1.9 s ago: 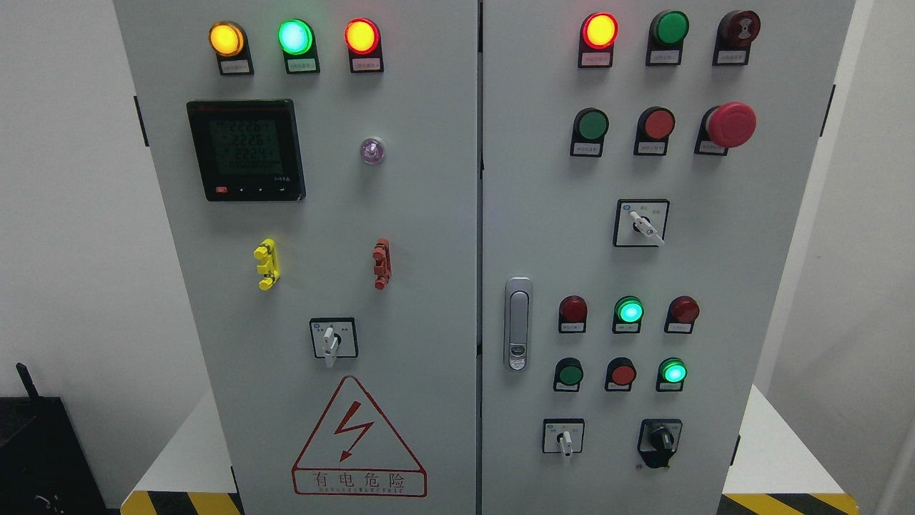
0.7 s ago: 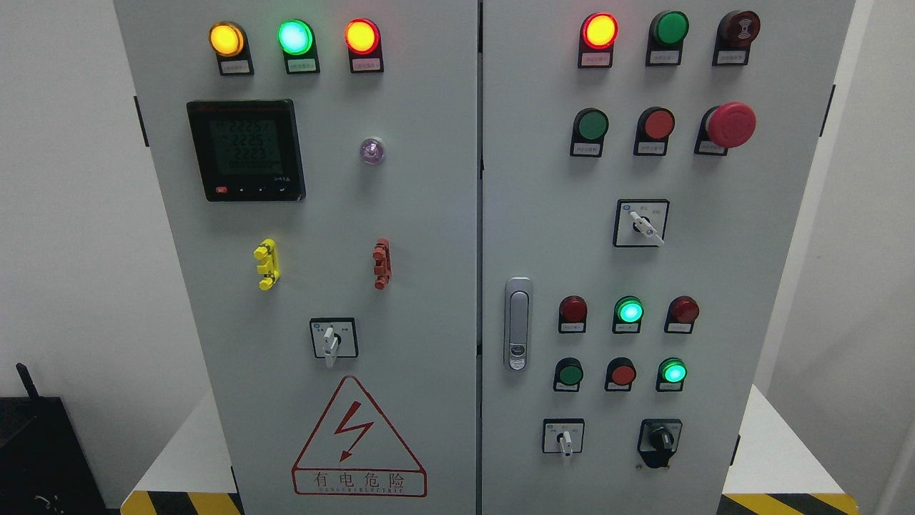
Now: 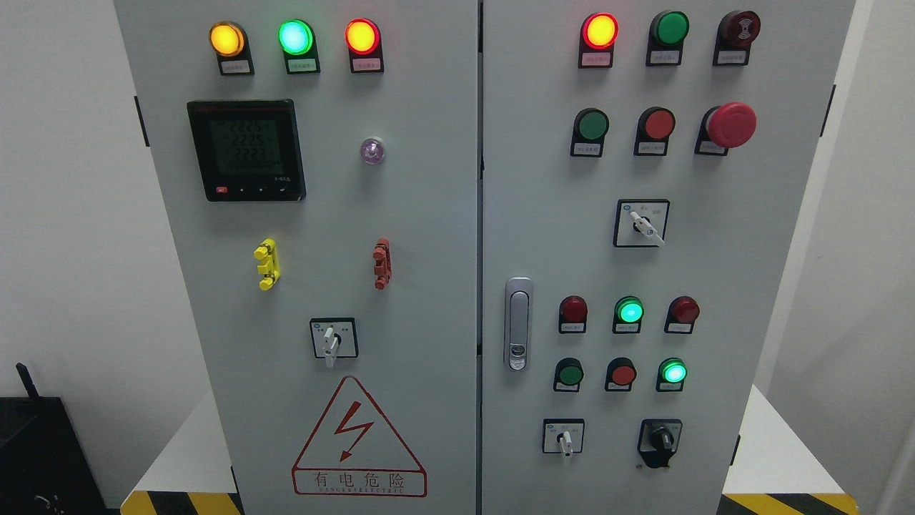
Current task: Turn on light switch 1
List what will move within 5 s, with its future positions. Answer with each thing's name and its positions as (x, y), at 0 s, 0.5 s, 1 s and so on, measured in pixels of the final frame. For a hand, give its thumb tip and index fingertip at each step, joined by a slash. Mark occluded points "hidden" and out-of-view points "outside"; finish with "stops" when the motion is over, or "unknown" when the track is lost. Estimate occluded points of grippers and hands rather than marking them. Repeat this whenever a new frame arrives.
grey robot hand: outside outside outside outside outside (248, 505)/(269, 471) (268, 470)/(287, 448) (295, 453)/(308, 449) (308, 449)/(307, 450) (327, 434)/(323, 435) (340, 427)/(332, 429)

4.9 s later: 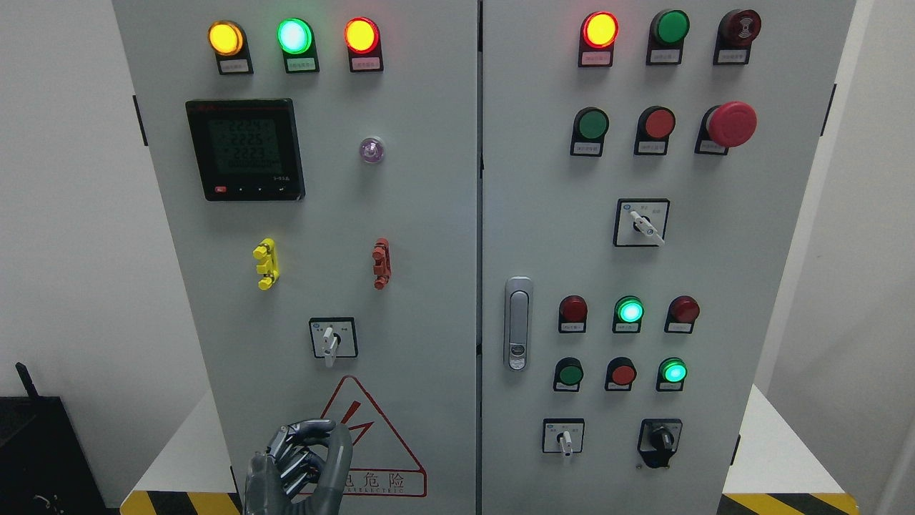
grey robot hand: (340, 429)/(333, 429) (337, 415)/(325, 426) (329, 395)/(317, 408) (322, 376)/(310, 391) (319, 365)/(308, 381) (324, 362)/(312, 377) (328, 359)/(316, 373) (330, 357)/(317, 373) (328, 355)/(317, 373) stops

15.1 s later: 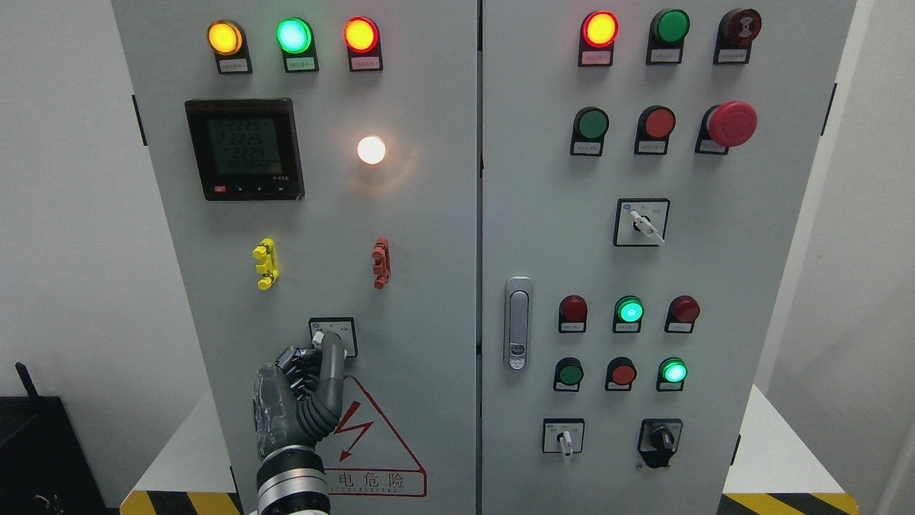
grey robot hand: (330, 335)/(316, 353) (333, 332)/(316, 351) (336, 335)/(316, 355) (335, 347)/(317, 367) (325, 367)/(311, 385) outside outside outside outside outside outside

